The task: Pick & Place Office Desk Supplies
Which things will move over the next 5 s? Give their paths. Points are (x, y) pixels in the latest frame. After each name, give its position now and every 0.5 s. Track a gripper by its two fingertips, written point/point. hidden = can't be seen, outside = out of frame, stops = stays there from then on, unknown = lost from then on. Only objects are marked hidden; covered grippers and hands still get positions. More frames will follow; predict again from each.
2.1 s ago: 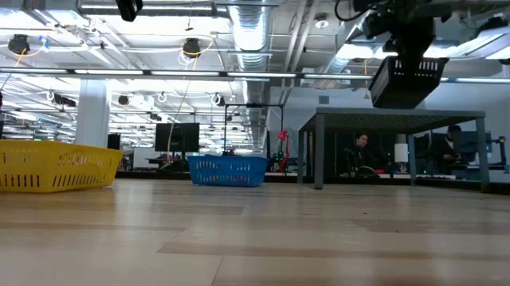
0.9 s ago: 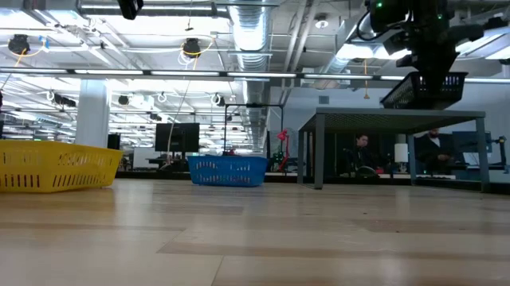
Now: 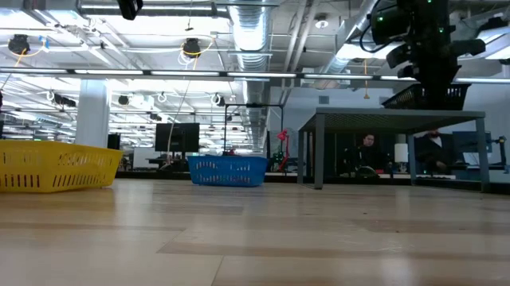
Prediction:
blue plastic basket: (228, 171) (228, 171) (228, 171) (228, 171) (228, 171) (228, 171) (228, 171) (228, 171) (229, 171) (216, 169) (198, 170)
robot's left gripper: outside outside outside outside (191, 2)/outside (219, 70)/(223, 61) (232, 129)/(232, 129) (232, 149)/(231, 153) (228, 167)/(226, 170) (230, 152)/(228, 151) (205, 153)/(202, 153)
robot's right gripper: (435, 106)/(435, 106) (445, 104)/(438, 106) (435, 94)/(428, 96) (429, 80)/(423, 83) (400, 35)/(398, 42) outside outside outside outside outside outside

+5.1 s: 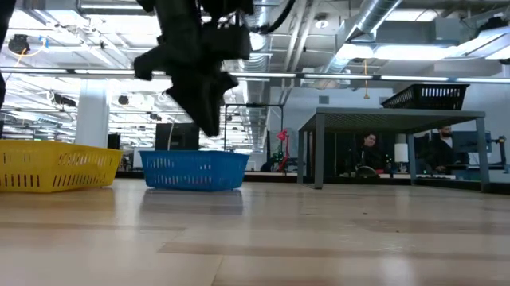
blue plastic basket: (194, 170) (194, 170) (194, 170) (197, 169) (209, 162) (212, 162) (208, 165) (205, 169) (227, 170) stops
robot's left gripper: (215, 138)/(210, 139) (221, 133)/(210, 134) (213, 158)/(201, 161) (208, 182)/(202, 185) (202, 177)/(202, 177) (176, 180)/(176, 180) (163, 182)/(162, 182) (160, 180)/(145, 184) (213, 81)/(171, 88) outside outside
robot's right gripper: outside outside outside outside outside outside outside outside outside outside (251, 2)/(241, 34)

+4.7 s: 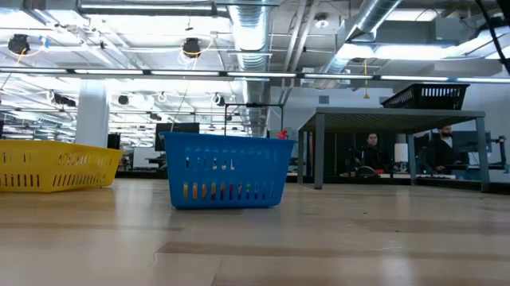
blue plastic basket: (227, 171) (227, 171) (227, 171) (227, 171) (223, 170) (224, 160) (227, 132) (240, 81) (276, 41) (331, 45) (362, 73)
robot's right gripper: outside (230, 22)/(225, 56) (220, 67)/(218, 88) (245, 135)/(241, 144) (241, 173)/(237, 179) (247, 193)/(246, 193) (238, 140)/(238, 140) (252, 85)/(252, 85) (282, 40)/(282, 40) (334, 42)/(334, 42) (369, 74)/(369, 74)

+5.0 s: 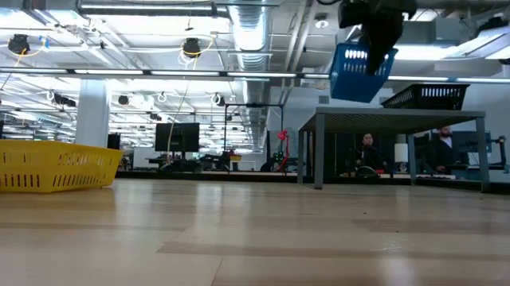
blue plastic basket: (362, 73) (364, 83) (363, 85) (361, 87) (365, 90) (371, 92) (375, 91) (376, 92) (376, 94) stops
robot's right gripper: (369, 74)/(369, 74) (374, 85)/(374, 85) (377, 86)/(377, 86) (372, 90)/(372, 90) (376, 99)/(376, 99) (385, 98)/(385, 98) (391, 97)/(391, 97) (391, 95)/(390, 97) (392, 94)/(389, 99) (394, 94)/(391, 100) (386, 83)/(383, 89)

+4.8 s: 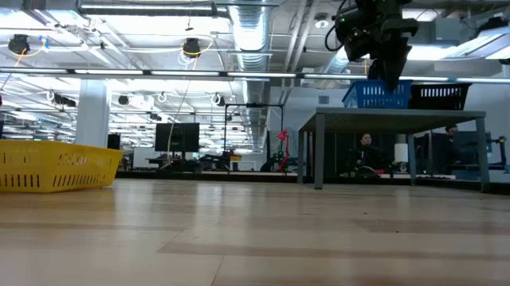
yellow plastic basket: (49, 166) (49, 166) (49, 166) (49, 166) (49, 166) (60, 165) (79, 162) (97, 160) (123, 153) (147, 145) (180, 133)
red cable: hidden hidden hidden hidden hidden hidden hidden (132, 157) (151, 148) (172, 135) (199, 115)
robot's left gripper: outside outside (100, 50)/(77, 30) (95, 98)/(71, 86) (53, 117)/(20, 107) (42, 151)/(10, 148) (54, 167)/(31, 168) (92, 168)/(91, 168) (145, 168)/(145, 168) (160, 150)/(160, 150) (200, 128)/(200, 128)
robot's right gripper: (391, 89)/(389, 95) (376, 67)/(374, 74) outside outside outside outside outside outside outside outside outside

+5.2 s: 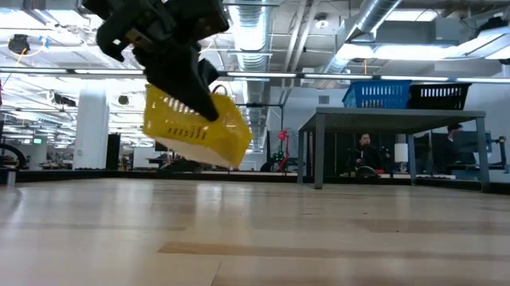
yellow plastic basket: (198, 126) (221, 137) (244, 148) (255, 164) (257, 172) stops
red cable: (212, 105) (236, 118) (260, 131) (276, 146) (274, 117) (263, 113) (254, 138) hidden hidden hidden hidden
robot's left gripper: (217, 118)/(217, 118) (262, 127)/(262, 127) (289, 142)/(289, 142) (287, 140)/(287, 138) (281, 91)/(280, 77) (245, 80)/(239, 67) (261, 112)/(258, 100) (245, 125)/(235, 113) (242, 112)/(234, 103) outside outside
robot's right gripper: outside outside outside outside outside outside outside outside outside outside (253, 79)/(255, 88)

